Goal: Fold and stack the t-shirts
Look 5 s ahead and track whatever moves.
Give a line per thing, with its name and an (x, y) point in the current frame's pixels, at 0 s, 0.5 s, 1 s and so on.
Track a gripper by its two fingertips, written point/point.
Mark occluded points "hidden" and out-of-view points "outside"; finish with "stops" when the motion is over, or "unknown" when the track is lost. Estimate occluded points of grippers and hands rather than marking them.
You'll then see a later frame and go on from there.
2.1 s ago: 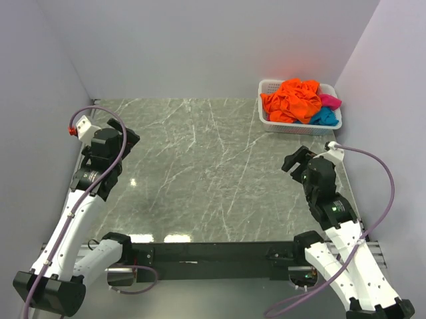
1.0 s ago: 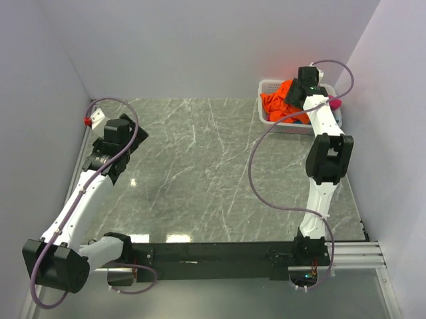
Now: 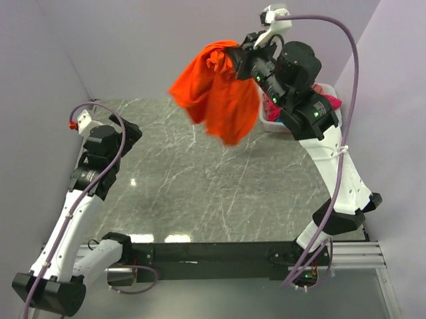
orange t-shirt: (219, 90) (202, 173) (203, 177) (203, 177) (203, 178) (198, 162) (201, 141) (210, 168) (201, 165) (203, 163) (203, 163)
robot's left gripper: (119, 143)/(136, 125) (115, 146)/(131, 127) (138, 168)/(155, 152) (154, 193)/(170, 180) (165, 181)/(165, 180) (154, 153)/(154, 153) (106, 107)/(106, 107) (87, 101)/(87, 101) (121, 137)/(138, 122) (125, 195)/(139, 177) (141, 191)/(142, 190)
robot's right gripper: (230, 47)/(230, 47) (249, 143)/(269, 145) (224, 149)/(243, 147) (192, 148)/(208, 144) (195, 156)/(201, 154) (215, 136)/(215, 136) (271, 96)/(271, 96) (306, 115)/(306, 115) (257, 146)/(275, 150) (261, 172)/(278, 179) (250, 190)/(268, 195)

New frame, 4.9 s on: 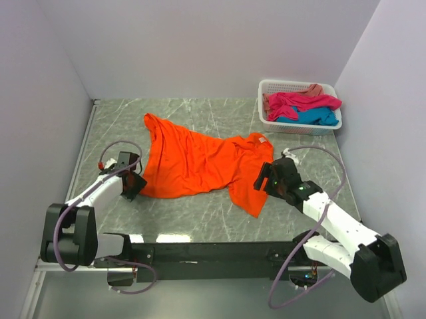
orange t-shirt: (203, 163) (203, 162) (203, 160) (199, 149) (215, 142) (197, 173) (189, 184) (186, 179) (182, 167) (180, 173) (179, 176)
robot's left gripper: (135, 197)/(142, 188) (142, 188)/(142, 188) (139, 186)/(139, 186) (118, 128)/(118, 128) (40, 96)/(40, 96) (102, 90)/(102, 90) (139, 130)/(139, 130) (133, 122)/(133, 122) (122, 110)/(122, 110) (120, 130)/(120, 130) (111, 141)/(111, 141)
robot's right gripper: (255, 184)/(272, 190) (243, 205)/(260, 208) (250, 209)/(250, 209) (270, 141)/(270, 141) (387, 114)/(387, 114) (319, 109)/(319, 109) (250, 134)/(250, 134) (247, 119)/(247, 119) (237, 114)/(237, 114) (237, 139)/(237, 139) (236, 162)/(236, 162)

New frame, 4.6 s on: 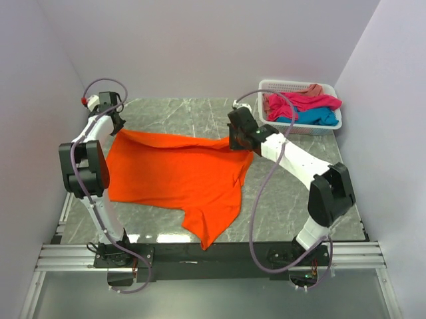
orange t-shirt: (180, 175) (179, 176) (178, 178) (180, 176) (182, 169) (182, 164) (182, 164) (182, 164) (182, 164) (184, 168) (184, 169)
robot's left gripper: (116, 130)/(116, 130) (112, 146)/(112, 145) (99, 151)/(114, 135) (119, 152)/(133, 138) (119, 147)/(133, 133) (115, 141)/(130, 127) (112, 194)/(122, 175) (114, 195)/(117, 188) (113, 186)/(113, 186) (112, 193)/(112, 193) (110, 189)/(110, 189)
robot's right gripper: (234, 145)/(234, 145) (237, 168)/(237, 168) (230, 173)/(244, 173) (226, 155)/(240, 157) (230, 146)/(243, 148) (232, 129)/(245, 129) (213, 177)/(227, 173) (206, 207)/(219, 200) (214, 217)/(219, 214) (228, 224)/(228, 224) (230, 214)/(230, 214)

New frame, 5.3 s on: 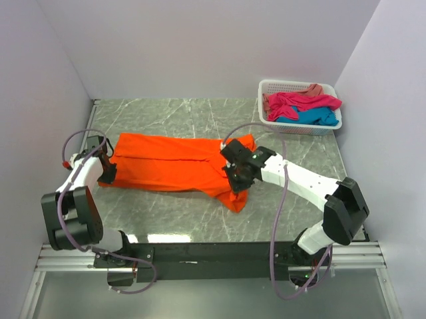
orange t-shirt: (181, 165) (184, 161) (185, 159) (185, 159) (185, 163) (185, 168) (182, 169) (181, 171) (194, 171) (212, 171) (217, 171)
robot's left gripper: (112, 180)/(112, 180) (115, 160)/(115, 160) (108, 155)/(117, 137) (127, 154)/(139, 137) (124, 170)/(136, 154) (138, 202)/(153, 185) (142, 201)/(161, 185) (142, 206)/(162, 194) (170, 219)/(191, 209) (208, 219)/(229, 211) (208, 212)/(232, 207)
robot's right gripper: (235, 192)/(235, 192) (235, 164)/(235, 164) (229, 147)/(244, 143) (229, 171)/(244, 170) (229, 161)/(237, 161) (212, 134)/(222, 135) (214, 123)/(229, 122) (219, 151)/(234, 152) (219, 130)/(233, 131) (224, 119)/(238, 120) (223, 115)/(238, 115)

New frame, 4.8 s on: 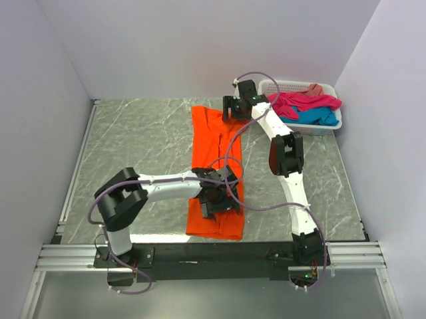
orange t-shirt: (217, 171) (217, 171) (217, 171) (217, 172) (217, 173) (218, 173) (219, 157) (219, 155) stops
robot's left gripper: (215, 219)/(238, 213) (176, 219)/(199, 212) (176, 230)/(194, 226) (187, 232)/(191, 231) (188, 234)/(188, 234) (191, 220)/(191, 220) (198, 169)/(198, 169) (197, 155)/(197, 155) (185, 150)/(204, 142) (167, 180)/(187, 171) (160, 181)/(180, 171)
robot's right gripper: (222, 120)/(236, 119) (227, 131)/(246, 131) (228, 218)/(246, 217) (230, 234)/(246, 234) (233, 243)/(233, 243) (235, 227)/(235, 227) (237, 180)/(237, 180) (238, 163)/(238, 163) (228, 148)/(240, 150) (213, 167)/(226, 168) (212, 138)/(225, 139)

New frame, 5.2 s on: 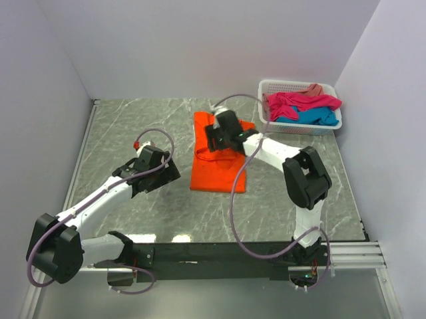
orange t-shirt: (219, 154) (219, 154) (219, 154) (220, 153) (220, 153) (220, 153) (218, 155) (217, 158) (216, 168) (221, 154) (221, 152)
robot's left gripper: (159, 185)/(179, 175) (159, 189)/(179, 179) (159, 190)/(179, 180) (169, 190)/(187, 181) (192, 186)/(192, 186) (192, 186)/(192, 186) (190, 189)/(190, 189) (189, 193)/(189, 193) (185, 195)/(185, 195) (194, 137)/(194, 137) (185, 128)/(200, 122)
robot's right gripper: (208, 146)/(220, 142) (206, 159)/(215, 149) (210, 162)/(218, 152) (212, 163)/(220, 154) (212, 159)/(221, 150) (219, 132)/(230, 127) (237, 185)/(248, 186) (237, 199)/(237, 199) (241, 199)/(241, 199) (251, 151)/(251, 151) (243, 134)/(251, 137)

